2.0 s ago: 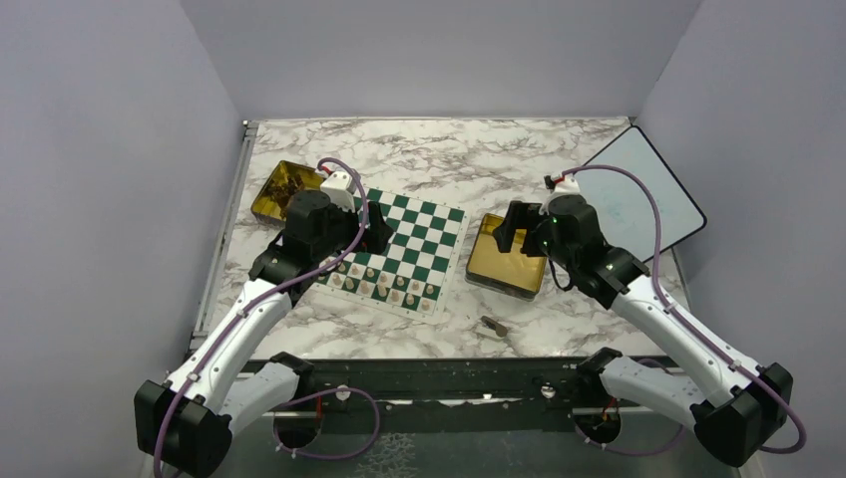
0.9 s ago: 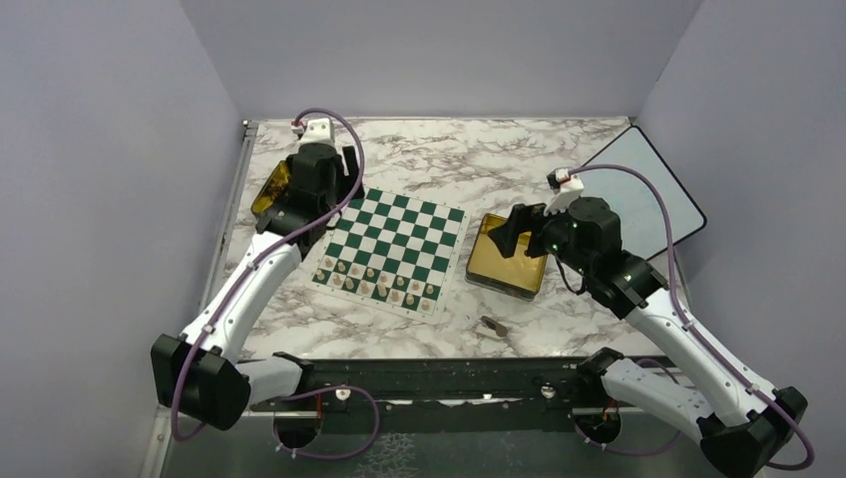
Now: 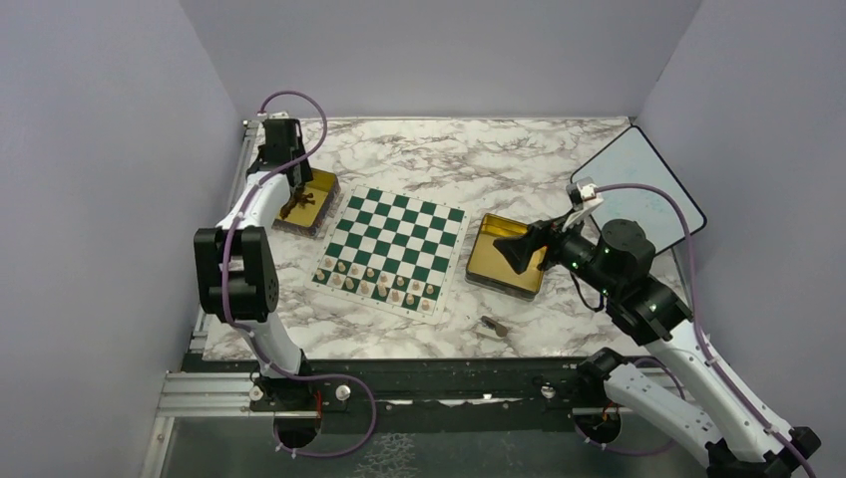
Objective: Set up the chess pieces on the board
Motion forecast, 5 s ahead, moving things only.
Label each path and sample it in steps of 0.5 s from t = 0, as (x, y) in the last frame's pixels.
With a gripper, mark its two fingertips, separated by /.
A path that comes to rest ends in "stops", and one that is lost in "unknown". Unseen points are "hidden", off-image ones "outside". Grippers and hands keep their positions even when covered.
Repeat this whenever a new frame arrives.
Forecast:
dark brown chess piece: hidden hidden hidden hidden hidden hidden (299, 193) (299, 193) (299, 194) (298, 189) (322, 189)
robot's left gripper: (283, 178)/(299, 174) (302, 180)/(315, 182) (303, 185)/(315, 188) (302, 188)/(313, 192) (301, 191)/(312, 194) (303, 186)/(311, 188) (272, 178)/(281, 177) (286, 184)/(294, 182) (290, 193)/(296, 192) (293, 190)/(293, 190) (292, 172)/(292, 172)

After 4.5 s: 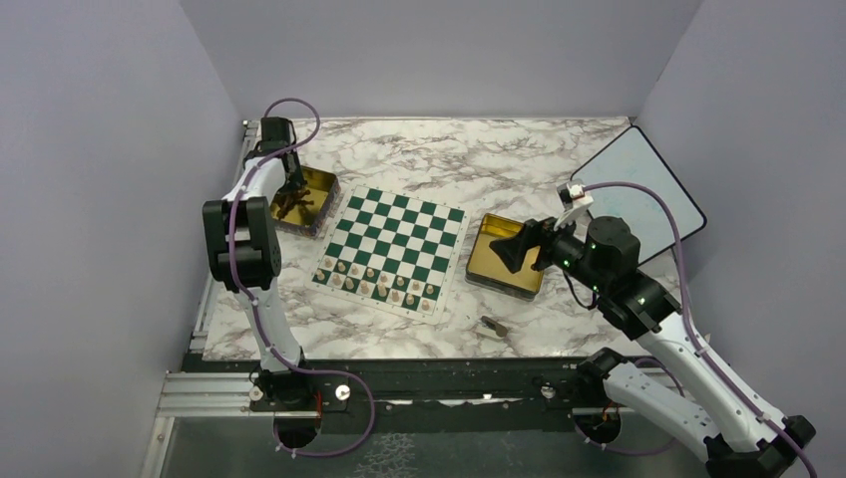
dark brown chess piece: (297, 189) (324, 189) (350, 190) (364, 199) (377, 208) (386, 214) stops
robot's left gripper: (293, 189)/(293, 189) (293, 172)/(293, 172) (338, 183)/(338, 183) (378, 209)/(378, 209) (382, 208)/(382, 208) (383, 209)/(383, 209) (383, 209)/(383, 209) (383, 209)/(383, 209) (378, 208)/(378, 208) stops
robot's right gripper: (493, 241)/(523, 230) (489, 239)/(517, 235) (463, 215)/(470, 215) (404, 205)/(417, 204) (395, 211)/(409, 208) (393, 215)/(405, 211) (394, 214)/(402, 212) (396, 211)/(399, 210) (417, 200)/(421, 198) (458, 200)/(461, 200) (458, 205)/(461, 204)

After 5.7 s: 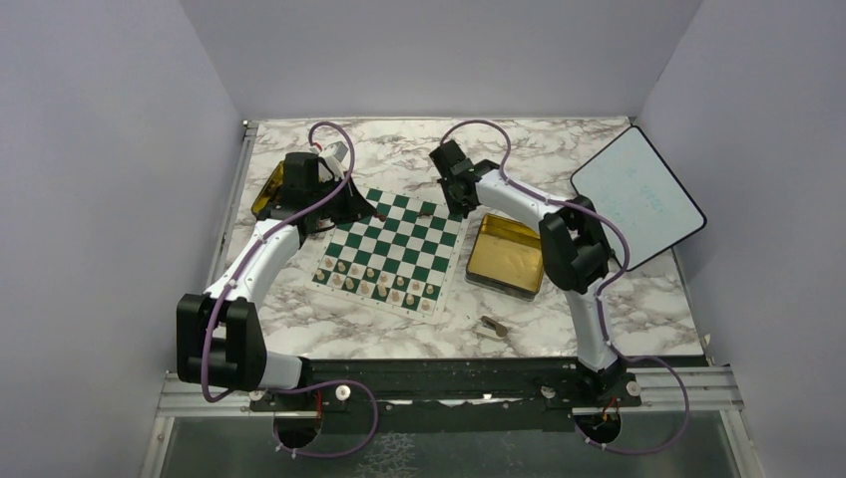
dark brown chess piece: (381, 215) (376, 213) (367, 210) stops
robot's left gripper: (375, 210)/(375, 210) (371, 207)/(371, 207) (361, 205)/(361, 205) stops
robot's right gripper: (460, 212)/(461, 212) (450, 213)/(455, 211) (424, 203)/(430, 198) (406, 207)/(411, 200) (406, 217)/(411, 209) (409, 220)/(413, 213) (411, 222)/(415, 215) (411, 219)/(413, 216) (420, 200)/(423, 198) (440, 194)/(443, 193) (441, 194)/(445, 192)

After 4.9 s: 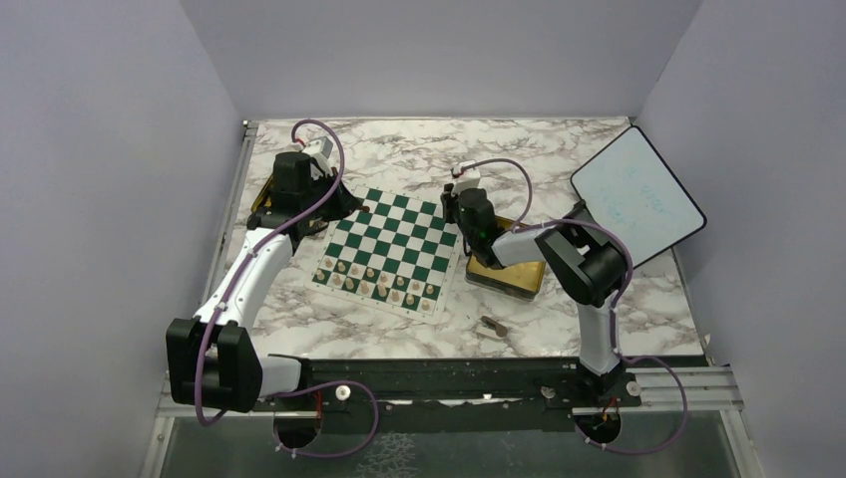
dark brown chess piece: (364, 209) (368, 201) (383, 179) (385, 191) (385, 195) (385, 195) (385, 195) hidden hidden hidden hidden
robot's left gripper: (358, 202)/(358, 202) (358, 201)/(358, 201) (372, 164)/(372, 164) (382, 188)/(382, 188) (384, 190)/(384, 190) (383, 191)/(386, 191) (386, 174)/(398, 174) (415, 186)/(429, 190) (441, 192)/(455, 202) (449, 199)/(452, 202) (447, 203)/(449, 207)
robot's right gripper: (442, 196)/(446, 194) (438, 197)/(442, 195) (449, 182)/(454, 180) (459, 199)/(464, 198) (459, 201)/(463, 200) (459, 201)/(463, 200) (457, 205)/(462, 204) (454, 192)/(459, 193) (450, 182)/(454, 183) (446, 185)/(449, 186) (445, 194)/(448, 194)

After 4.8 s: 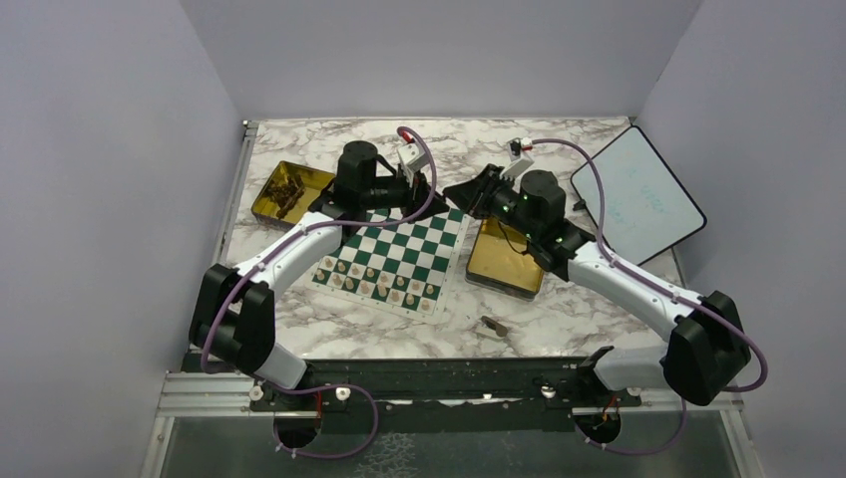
dark brown chess piece: (446, 195) (443, 199) (445, 194) hidden hidden hidden hidden hidden hidden hidden (456, 213)
robot's left gripper: (447, 202)/(449, 205) (445, 205)/(448, 215) (425, 211)/(445, 232) (374, 211)/(407, 224) (352, 219)/(388, 232) (351, 220)/(387, 232) (351, 220)/(387, 232) (352, 220)/(387, 232) (352, 220)/(387, 232) (351, 217)/(386, 224) (368, 173)/(389, 174)
robot's right gripper: (444, 191)/(448, 191) (443, 198)/(446, 198) (449, 185)/(452, 184) (452, 198)/(455, 197) (451, 198)/(455, 197) (454, 205)/(458, 204) (454, 206)/(458, 205) (453, 207)/(459, 206) (449, 209)/(462, 206) (447, 198)/(466, 194) (461, 204)/(484, 200)

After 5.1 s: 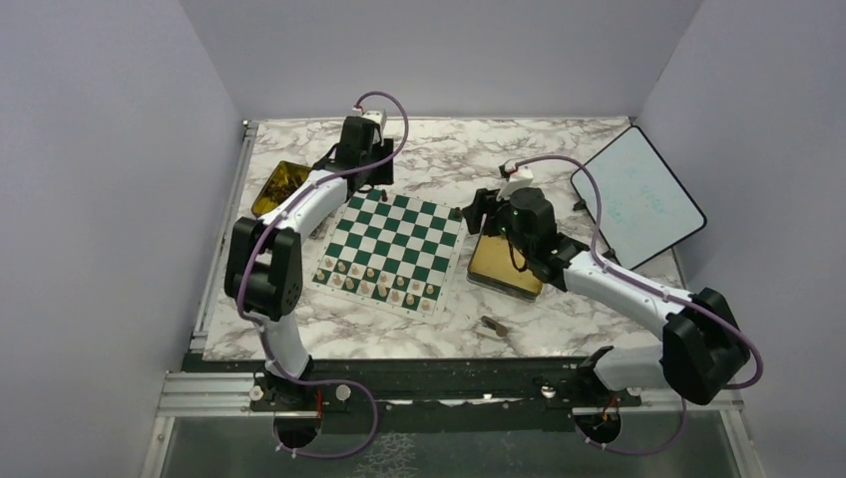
robot's left gripper: (372, 173)/(390, 174) (379, 186)/(389, 186) (381, 186)/(387, 186) (381, 187)/(387, 187) (382, 190)/(385, 190) (383, 188)/(386, 188) (382, 190)/(389, 190) (382, 185)/(395, 186) (369, 153)/(383, 153) (309, 160)/(324, 158) (278, 165)/(292, 162)

